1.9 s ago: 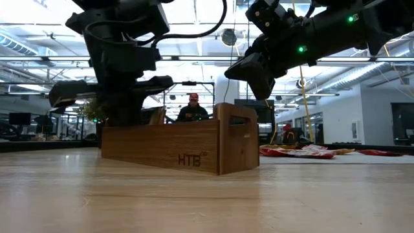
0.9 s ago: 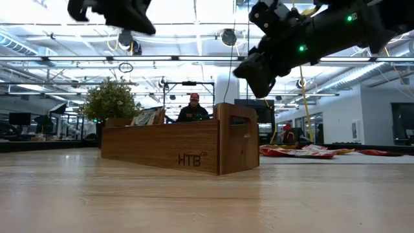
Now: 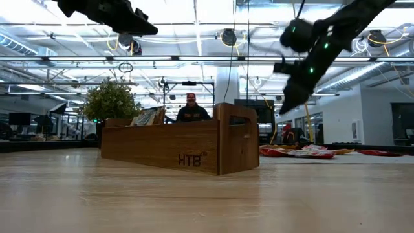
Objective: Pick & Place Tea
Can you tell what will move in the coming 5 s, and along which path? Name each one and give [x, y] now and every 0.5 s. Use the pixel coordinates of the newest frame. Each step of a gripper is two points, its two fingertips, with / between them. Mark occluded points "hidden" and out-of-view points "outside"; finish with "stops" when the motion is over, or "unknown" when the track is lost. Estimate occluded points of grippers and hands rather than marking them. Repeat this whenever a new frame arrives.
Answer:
beige and black tea packet: [290, 148] [290, 148] [290, 148] [287, 131] [271, 100] [233, 95] [211, 87] [206, 83] [198, 83] [184, 84] [168, 87]
robot's left gripper: [159, 32]/[156, 31] [159, 31]/[156, 30] [160, 29]/[157, 28] [160, 29]/[157, 28] [160, 29]/[158, 28] [167, 12]/[164, 10] [186, 55]/[187, 52] [200, 76]/[201, 65] [202, 74]/[202, 63] [203, 71]/[203, 70] [146, 75]/[146, 75]
robot's right gripper: [280, 114]/[282, 111] [287, 146]/[286, 142] [287, 152]/[287, 148] [285, 138]/[285, 138] [263, 94]/[263, 94] [222, 95]/[222, 95] [207, 90]/[207, 90] [202, 88]/[202, 88] [201, 85]/[201, 85] [201, 84]/[201, 84] [206, 83]/[206, 83]

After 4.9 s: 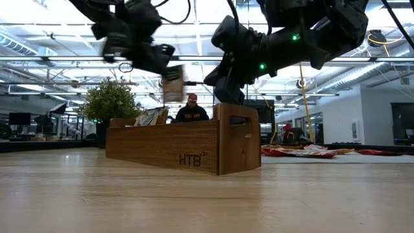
beige and black tea packet: [173, 84] [148, 97] [135, 108] [139, 112] [143, 114] [141, 116] [139, 119] stops
robot's left gripper: [167, 75]/[167, 75] [133, 72]/[133, 72] [134, 94]/[134, 94] [142, 100]/[142, 100] [145, 104]/[144, 104] [153, 104]/[149, 104] [165, 88]/[153, 88] [173, 56]/[167, 55] [173, 59]/[168, 59] stops
robot's right gripper: [206, 82]/[206, 82] [206, 84]/[206, 84] [206, 85]/[206, 85] [206, 85]/[206, 85] [206, 85]/[206, 85] [206, 85]/[206, 85] [211, 88]/[212, 87] [260, 120]/[260, 117] [271, 147]/[271, 144] [267, 153]/[267, 151] [264, 145]/[264, 145]

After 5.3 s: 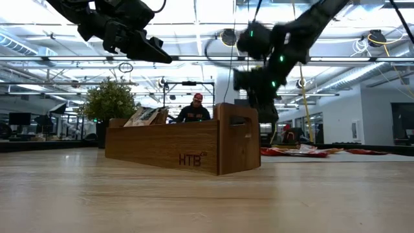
beige and black tea packet: [138, 120] [138, 120] [138, 120] [138, 120] [138, 120] [138, 120] [142, 119] [146, 117] [146, 113] stops
peach and black tea packet: hidden hidden hidden [200, 71] [178, 74] [134, 83] [129, 112] [131, 120] [131, 121] [128, 120] [124, 119]
robot's left gripper: [173, 61]/[167, 60] [187, 55]/[187, 47] [196, 67]/[198, 55] [197, 62]/[197, 60] [166, 67]/[166, 67] [129, 70]/[129, 70] [128, 100]/[128, 100] [136, 111]/[131, 112] [149, 103]/[139, 104] [153, 22]/[145, 23] [148, 32]/[140, 28]
robot's right gripper: [247, 116]/[247, 116] [219, 83]/[219, 83] [218, 81]/[218, 81] [216, 78]/[216, 78] [217, 85]/[217, 85] [223, 94]/[223, 94] [223, 94]/[223, 94] [223, 94]/[223, 94] [223, 94]/[223, 94] [230, 87]/[230, 87] [254, 93]/[254, 93]

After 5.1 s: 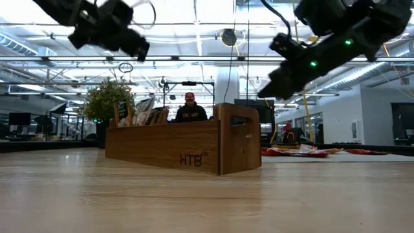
robot's left gripper: [145, 40]/[137, 35] [128, 41]/[120, 37] [123, 52]/[118, 48] [122, 58]/[117, 55] stops
robot's right gripper: [258, 95]/[258, 95] [270, 107]/[270, 107] [264, 112]/[267, 113] [271, 125]/[279, 132] [270, 146]/[279, 152] [261, 140]/[269, 147] [244, 121]/[249, 126] [254, 135]/[253, 133] [264, 159]/[263, 156] [258, 157]/[258, 157] [239, 110]/[239, 110]

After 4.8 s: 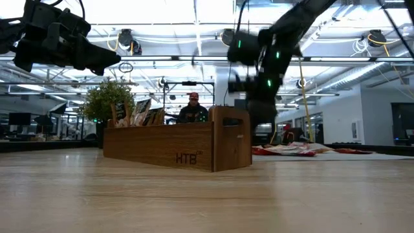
yellow and red tea packet: hidden hidden hidden hidden [246, 130] [227, 103] [209, 76] [202, 66] [204, 68] [191, 67] [157, 64]
robot's left gripper: [122, 58]/[117, 55] [122, 58]/[117, 55] [122, 58]/[117, 55] [122, 58]/[117, 55] [123, 47]/[119, 44] [123, 23]/[119, 19] [146, 51]/[147, 44] [193, 62]/[195, 47] [202, 68]/[206, 55] [197, 59]/[197, 59] [163, 72]/[163, 72]
robot's right gripper: [248, 135]/[248, 135] [245, 122]/[245, 119] [252, 156]/[252, 153] [253, 152]/[253, 152] [230, 114]/[230, 114] [202, 75]/[202, 75] [201, 66]/[201, 66] [202, 69]/[202, 69] [202, 72]/[202, 72] [200, 76]/[201, 75] [193, 81]/[197, 81]

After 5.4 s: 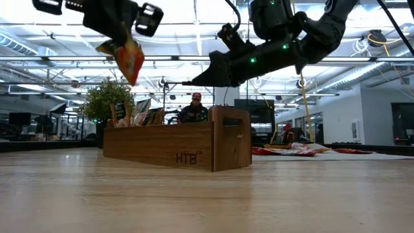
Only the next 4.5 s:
wooden organizer box: [179, 140] [179, 140] [179, 140] [179, 140] [181, 140] [183, 140] [187, 140] stops
beige and black tea packet: [140, 115] [140, 115] [140, 115] [140, 115] [142, 115] [145, 115] [149, 115] [149, 115] [146, 113] [149, 114]
peach and black tea packet: [120, 118] [120, 118] [120, 118] [120, 118] [122, 118] [126, 118] [131, 118] stops
yellow and red tea packet: [130, 61] [153, 99] [158, 105] [164, 121] [175, 120] [183, 117] [190, 113] [188, 113] [190, 119] [190, 118]
orange and black tea packet: [115, 50] [141, 87] [149, 95] [155, 116] [162, 121] [172, 120] [181, 117] [175, 120] [177, 120] [178, 116]
robot's left gripper: [129, 44]/[129, 44] [151, 83]/[150, 83] [159, 94]/[158, 94] [166, 121]/[164, 121] [179, 117]/[174, 118] [184, 118]/[175, 119] [190, 111]/[186, 112] [185, 115]/[178, 116] [194, 111]/[171, 117] [206, 65]/[188, 70]
robot's right gripper: [193, 83]/[197, 84] [195, 91]/[199, 90] [225, 89]/[227, 89] [248, 69]/[249, 70] [248, 70]/[249, 72] stops

